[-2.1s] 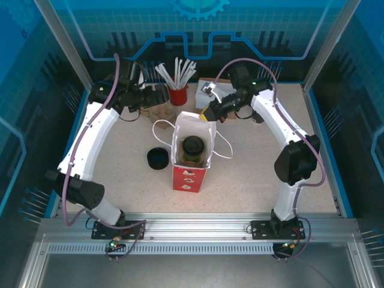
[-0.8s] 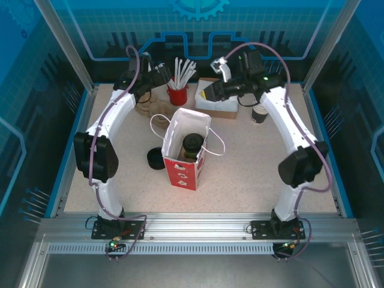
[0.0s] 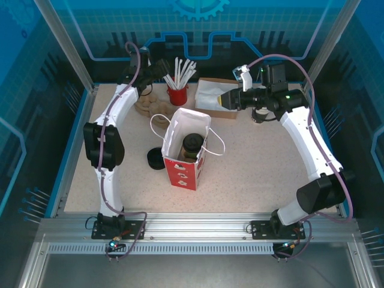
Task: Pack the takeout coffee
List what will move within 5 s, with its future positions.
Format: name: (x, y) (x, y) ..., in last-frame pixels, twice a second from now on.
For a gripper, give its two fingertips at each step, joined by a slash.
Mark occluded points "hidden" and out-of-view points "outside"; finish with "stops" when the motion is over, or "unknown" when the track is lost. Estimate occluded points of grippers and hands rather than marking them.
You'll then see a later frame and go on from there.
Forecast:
robot's left gripper: (150, 73)/(164, 67) (147, 71)/(154, 66) (149, 68)/(155, 64) (150, 69)/(155, 66) (154, 69)/(157, 67) (157, 76)/(157, 75) (154, 71)/(154, 71) (152, 73)/(158, 69) (154, 78)/(158, 75) (155, 80)/(159, 76) (157, 78)/(161, 74)
robot's right gripper: (218, 100)/(224, 99) (219, 102)/(224, 100) (220, 102)/(225, 100) (223, 104)/(227, 102) (225, 106)/(229, 104) (228, 106)/(232, 105) stops

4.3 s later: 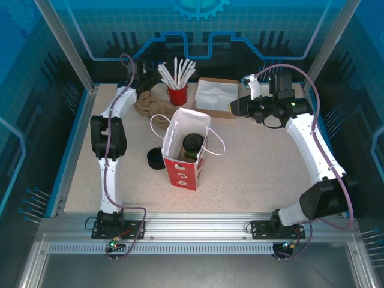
white wrapped straw: (170, 83) (170, 82) (171, 82) (172, 82) (171, 82) (170, 79) (167, 71) (163, 67) (171, 97) (175, 136) (179, 152)
robot's left gripper: (154, 81)/(158, 77) (156, 78)/(160, 74) (158, 79)/(163, 74) (162, 74)/(163, 74) (162, 76)/(162, 76) (158, 65)/(158, 64) (153, 54)/(153, 54) (146, 49)/(147, 49) (155, 76)/(155, 76) (165, 114)/(166, 114) (174, 131)/(174, 131)
robot's right gripper: (229, 107)/(233, 105) (229, 107)/(233, 105) (229, 107)/(234, 105) (229, 107)/(233, 105) (229, 107)/(233, 105) (229, 107)/(234, 106) (229, 104)/(234, 103) (228, 102)/(233, 101) (224, 96)/(229, 95) (216, 89)/(223, 88) (214, 89)/(222, 89)

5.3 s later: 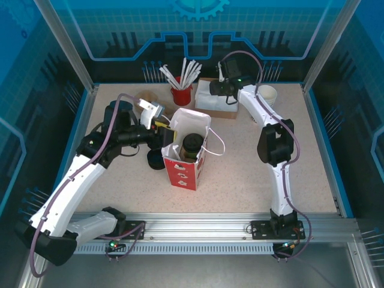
white paper napkin: (217, 96) (217, 96) (217, 96) (216, 96) (216, 95) (215, 91) (215, 78) (219, 67) (206, 88) (187, 109) (184, 119)
robot's left gripper: (170, 129)/(177, 133) (165, 124)/(175, 130) (162, 122)/(175, 128) (163, 121)/(176, 128) (163, 121)/(176, 128) (163, 121)/(176, 128) (162, 123)/(175, 129) (157, 124)/(172, 126) (157, 128)/(171, 128) (163, 128)/(173, 128) (167, 128)/(173, 128)
robot's right gripper: (213, 89)/(222, 89) (212, 90)/(223, 89) (211, 93)/(222, 92) (211, 98)/(221, 97) (213, 98)/(217, 98) (214, 93)/(215, 93) (217, 80)/(217, 80) (225, 61)/(225, 61) (217, 88)/(218, 88) (195, 110)/(195, 111) (191, 121)/(191, 121)

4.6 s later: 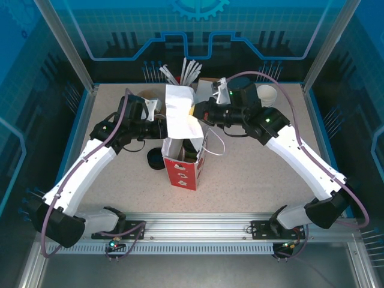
red and white paper bag: (187, 148) (187, 148) (187, 148) (187, 148) (188, 148) (189, 148) (195, 147) (204, 142) (209, 135) stops
white paper napkin: (183, 112) (185, 120) (187, 129) (188, 137) (190, 142) (193, 145) (198, 143) (207, 136) (211, 129) stops
robot's left gripper: (165, 128)/(174, 128) (168, 129)/(174, 128) (171, 129)/(174, 129) (173, 129)/(174, 129) (174, 129)/(176, 129) (175, 129)/(176, 129) (180, 128)/(180, 128) (188, 124)/(188, 124) (188, 115)/(192, 114) (186, 106)/(197, 103) (130, 106)/(150, 101)
robot's right gripper: (191, 113)/(192, 113) (192, 124)/(192, 124) (196, 135)/(196, 135) (197, 139)/(198, 139) (195, 140)/(198, 140) (190, 125)/(198, 124) (196, 114)/(204, 114) (231, 100)/(239, 101) (252, 104)/(260, 106) (262, 108)/(270, 111) (262, 133)/(282, 138)

